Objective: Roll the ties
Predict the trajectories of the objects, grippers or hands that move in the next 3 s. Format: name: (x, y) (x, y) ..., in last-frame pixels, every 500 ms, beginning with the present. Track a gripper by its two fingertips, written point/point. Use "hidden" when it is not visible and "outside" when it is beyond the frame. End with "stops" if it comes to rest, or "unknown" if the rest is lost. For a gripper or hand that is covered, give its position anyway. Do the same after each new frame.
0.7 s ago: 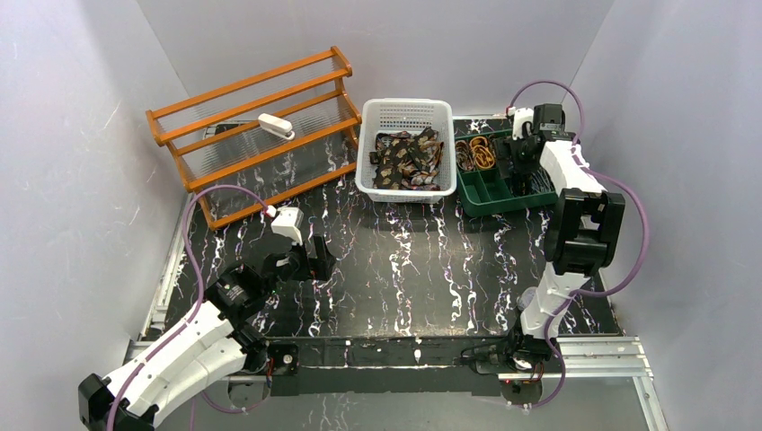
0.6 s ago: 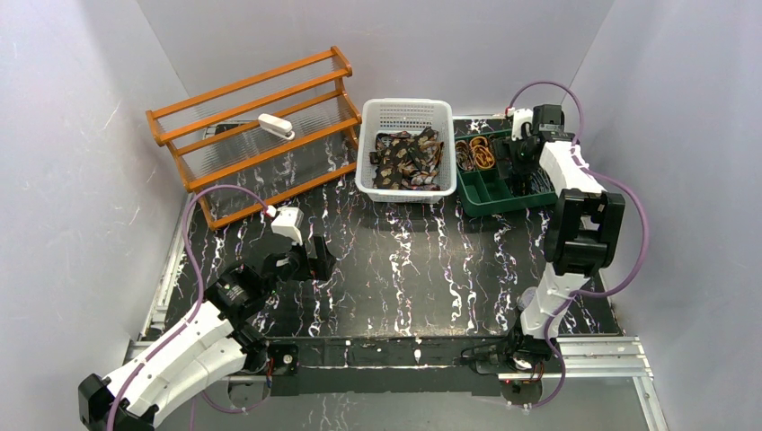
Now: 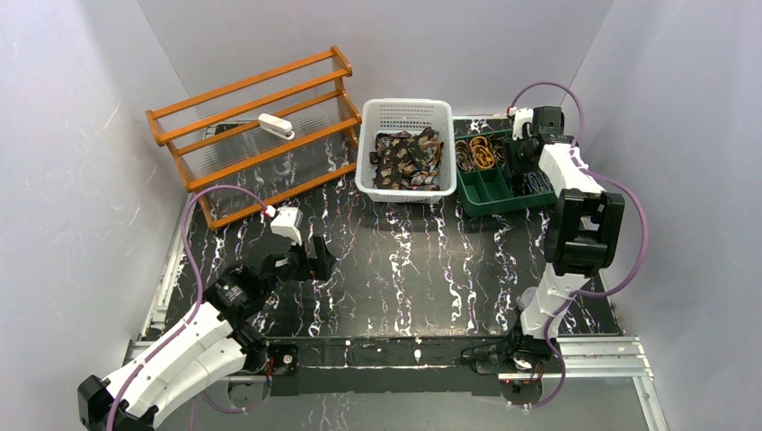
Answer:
left gripper: (321, 238)/(329, 277) (321, 238)/(329, 277) (317, 236)/(325, 276) (318, 221)/(326, 262) (313, 203)/(320, 243) (282, 195)/(296, 236) (263, 191)/(281, 231)
right gripper: (511, 177)/(522, 193) (509, 149)/(516, 172) (507, 146)/(515, 172) (479, 163)/(496, 183) (453, 163)/(470, 182) (469, 161)/(473, 188) (479, 160)/(475, 193)

